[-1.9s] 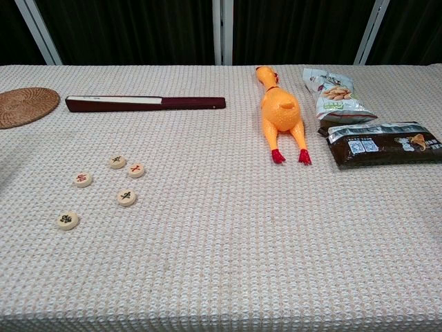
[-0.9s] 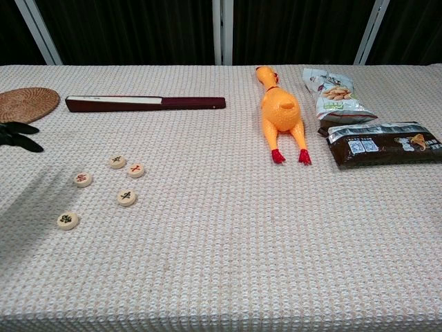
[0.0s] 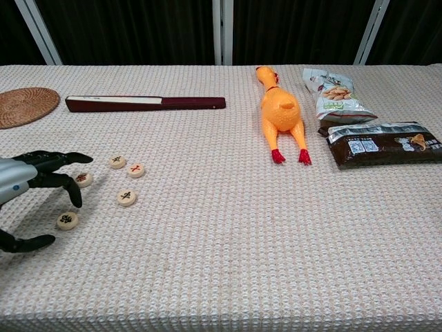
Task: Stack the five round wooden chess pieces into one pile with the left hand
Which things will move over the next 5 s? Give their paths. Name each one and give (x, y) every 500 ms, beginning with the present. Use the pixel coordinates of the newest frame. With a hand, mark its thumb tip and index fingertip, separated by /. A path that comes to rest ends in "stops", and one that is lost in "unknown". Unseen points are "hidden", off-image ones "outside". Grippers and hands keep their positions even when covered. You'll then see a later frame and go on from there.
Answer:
wooden chess piece with bold black character: (68, 221) (68, 221) (68, 222) (59, 189) (66, 176) (75, 175) (79, 177) stops
five-fingered robot hand: (55, 238)/(79, 207) (59, 234)/(79, 208) (62, 231)/(73, 214) (55, 198)/(64, 181) (63, 185)/(70, 169) (72, 183)/(78, 167) (75, 185)/(82, 170) (77, 185)/(85, 170) (79, 185)/(93, 165) (95, 170)/(115, 138) (112, 167)/(127, 143)

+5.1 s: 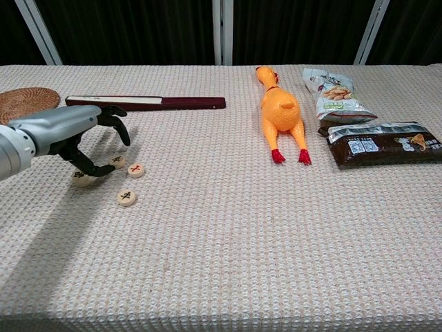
wooden chess piece with black character: (117, 162) (117, 161) (118, 160) (118, 160) (99, 153) (79, 168) stops
five-fingered robot hand: (115, 167)/(128, 145) (112, 167)/(119, 152) (117, 167)/(123, 154) (119, 167)/(122, 154) (99, 161)/(104, 147) (78, 177)/(83, 163) (80, 180)/(85, 165) (77, 180)/(84, 165) (90, 180)/(98, 164) (120, 176)/(130, 157) (134, 177)/(142, 160)

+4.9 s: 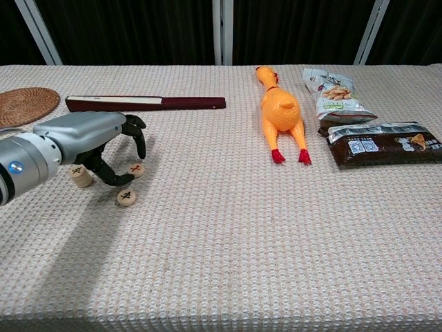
wooden chess piece with red character: (136, 170) (135, 172) (137, 168) (106, 158) (80, 165) (74, 169) stops
five-fingered robot hand: (134, 176)/(142, 158) (136, 178)/(140, 165) (138, 176)/(141, 162) (108, 166)/(112, 151) (82, 173)/(85, 159) (76, 176)/(80, 162) (76, 177)/(80, 162) (77, 176)/(82, 161) (81, 168)/(92, 143) (62, 161)/(76, 129) (28, 190)/(48, 154)

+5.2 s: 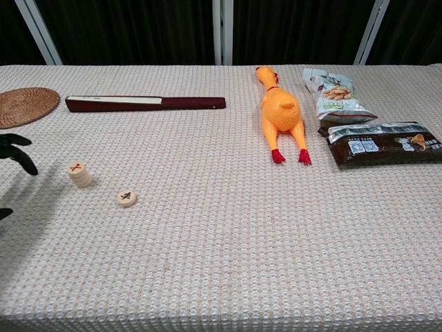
wooden chess piece with black character: (126, 198) (126, 198) (126, 198) (126, 198) (126, 198) (126, 198) (126, 198) (126, 198) (126, 198) (126, 200) (116, 186)
five-fingered robot hand: (12, 210)/(36, 174) (35, 222)/(59, 183) (48, 224)/(71, 185) (50, 224)/(72, 185) (40, 213)/(62, 173) (29, 181)/(50, 135) (98, 192)/(121, 154) (112, 205)/(129, 179) (119, 209)/(131, 189) (124, 209)/(131, 192) (115, 196)/(121, 178)

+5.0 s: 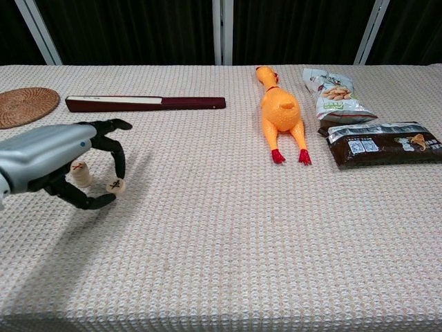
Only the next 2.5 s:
wooden chess piece with black character: (116, 186) (61, 163) (70, 163) (73, 162) (76, 164) (77, 165)
five-fingered robot hand: (115, 196)/(121, 178) (61, 172)/(65, 155) (70, 172)/(74, 155) (73, 170)/(77, 154) (76, 172)/(84, 153) (45, 159)/(62, 119)

